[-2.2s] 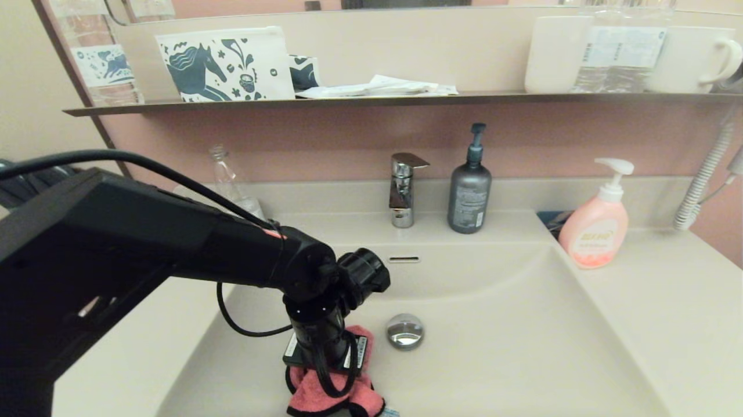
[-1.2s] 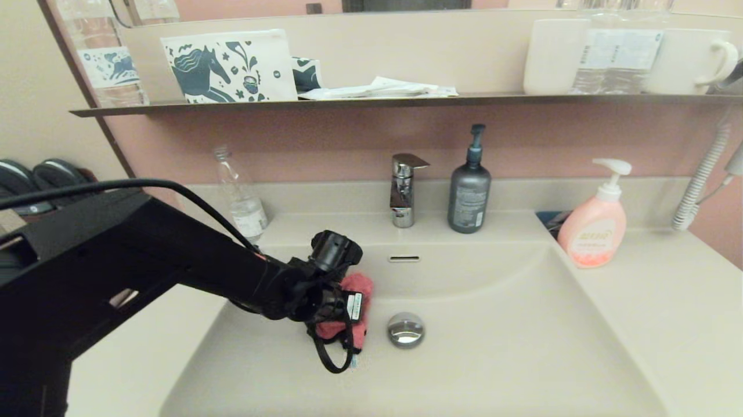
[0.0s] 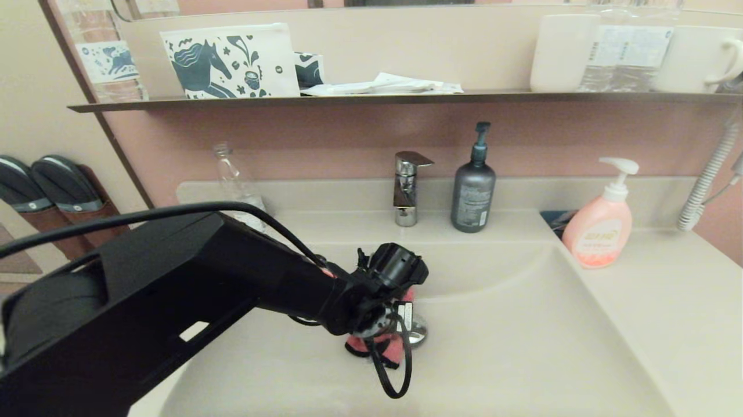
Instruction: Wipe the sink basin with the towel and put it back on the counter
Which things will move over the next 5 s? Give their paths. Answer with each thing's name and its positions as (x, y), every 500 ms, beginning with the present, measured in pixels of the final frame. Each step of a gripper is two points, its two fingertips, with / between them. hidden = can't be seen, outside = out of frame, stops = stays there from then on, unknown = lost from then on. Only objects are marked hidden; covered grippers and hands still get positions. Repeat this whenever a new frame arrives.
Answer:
pink towel with black trim: (382, 327) (394, 318) (389, 323) (389, 354) (390, 389) (357, 369) (324, 350) (331, 335) (354, 325) (378, 321) (400, 322)
robot's left gripper: (396, 328)/(400, 329) (419, 325)/(423, 326) (412, 333)/(416, 333) (423, 373)/(428, 374) (396, 380)/(401, 381) (331, 379)/(335, 381) (311, 331)/(316, 333) (336, 333)/(340, 334) (359, 320)/(363, 321) (389, 315)/(393, 316) (417, 308)/(421, 309)

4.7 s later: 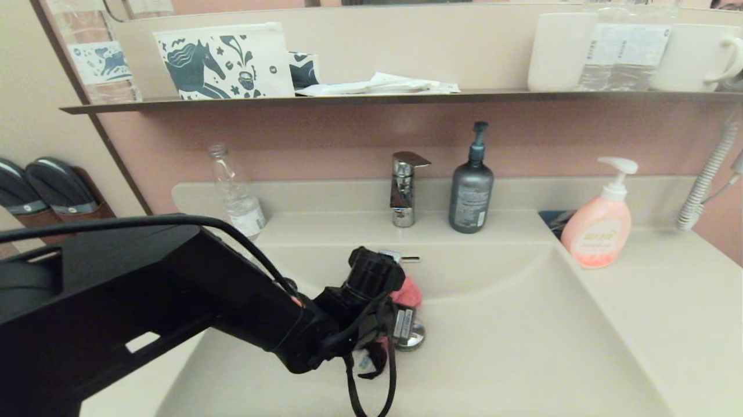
pink towel with black trim: (387, 320) (407, 322) (427, 325) (446, 329) (448, 351) (424, 391) (374, 352) (362, 320) (380, 313) (406, 315) (425, 317)
robot's left gripper: (400, 310)/(404, 311) (423, 308)/(427, 310) (441, 311)/(446, 312) (471, 333)/(476, 335) (461, 366)/(466, 368) (417, 391)/(422, 394) (362, 349)/(366, 351) (363, 312)/(367, 313) (391, 301)/(395, 302) (418, 300)/(422, 301) (435, 303)/(439, 305)

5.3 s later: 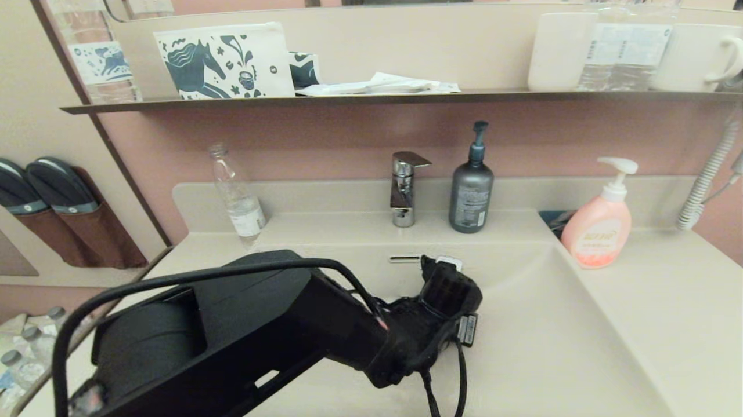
pink towel with black trim: (440, 322) (408, 351) (375, 381) (347, 369) (321, 330) (305, 283) (290, 243) (261, 237) (275, 235) (301, 233) (336, 229)
robot's left gripper: (454, 317)/(458, 319) (463, 359)/(468, 361) (390, 397)/(395, 399) (321, 357)/(325, 359) (311, 324)/(316, 325) (310, 264)/(315, 265) (287, 218)/(292, 219) (255, 216)/(260, 216) (225, 228)/(231, 228) (280, 217)/(285, 217) (333, 208)/(338, 208)

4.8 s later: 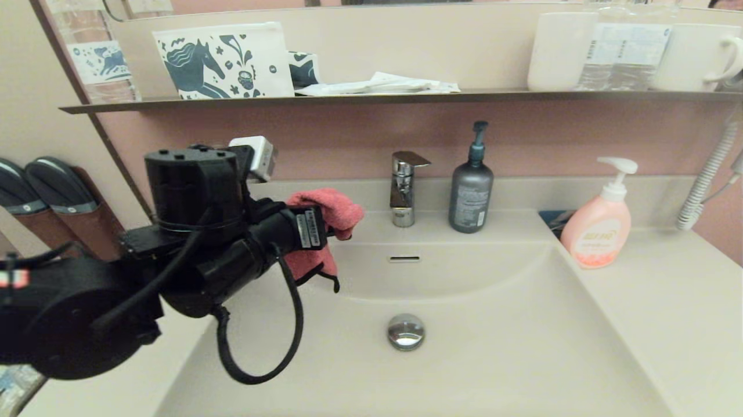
pink towel with black trim: (317, 232) (357, 225) (368, 218) (372, 224) (365, 226) (349, 225) (318, 225) (305, 234) (257, 254) (170, 280) (154, 300)
robot's left gripper: (314, 209)/(319, 209) (356, 203)/(360, 204) (372, 197)/(376, 198) (375, 200)/(379, 200) (361, 212)/(365, 213) (339, 219)/(342, 220) (310, 215)/(314, 217) (301, 212)/(305, 213) (292, 228)/(296, 229) (184, 246)/(189, 248) (106, 287)/(111, 288)

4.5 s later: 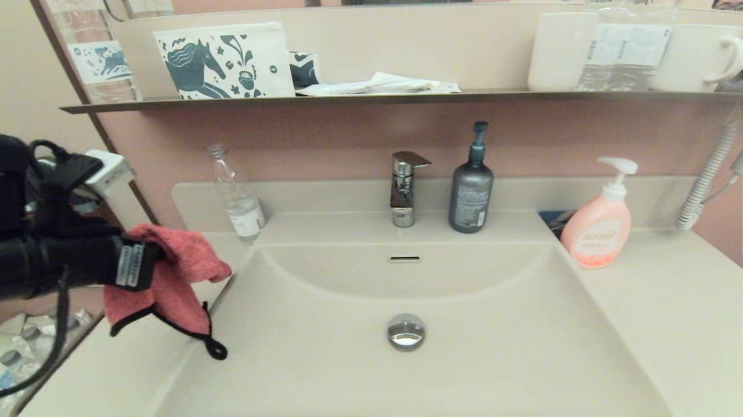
pink towel with black trim: (164, 281) (153, 302) (142, 322) (134, 341) (156, 337) (178, 323) (195, 302) (204, 282) (204, 266) (201, 254) (182, 260)
robot's left gripper: (175, 249)/(180, 250) (105, 289)/(110, 291) (115, 303)/(119, 304) (148, 319)/(152, 321) (188, 326)/(191, 327) (222, 305)/(224, 306) (236, 290)/(239, 291) (238, 270)/(240, 271) (231, 250)/(234, 251) (213, 244)/(216, 245) (195, 254)/(197, 255)

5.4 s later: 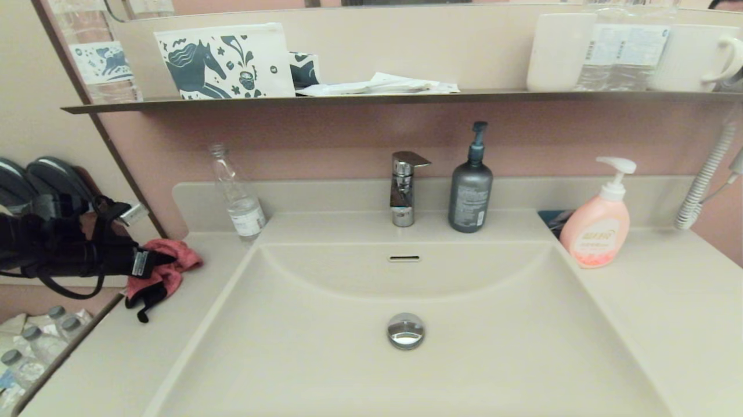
pink towel with black trim: (161, 271) (140, 285) (144, 303) (171, 294) (193, 272) (209, 250) (201, 251) (171, 283) (153, 307) (136, 331) (140, 322)
robot's left gripper: (173, 265)/(176, 266) (151, 280)/(154, 280) (165, 303)/(168, 303) (198, 286)/(200, 287) (217, 261)/(220, 261) (227, 241)/(230, 242) (215, 247)/(218, 248) (190, 291)/(192, 291) (166, 332)/(169, 332) (141, 353)/(144, 353) (159, 330)/(163, 331)

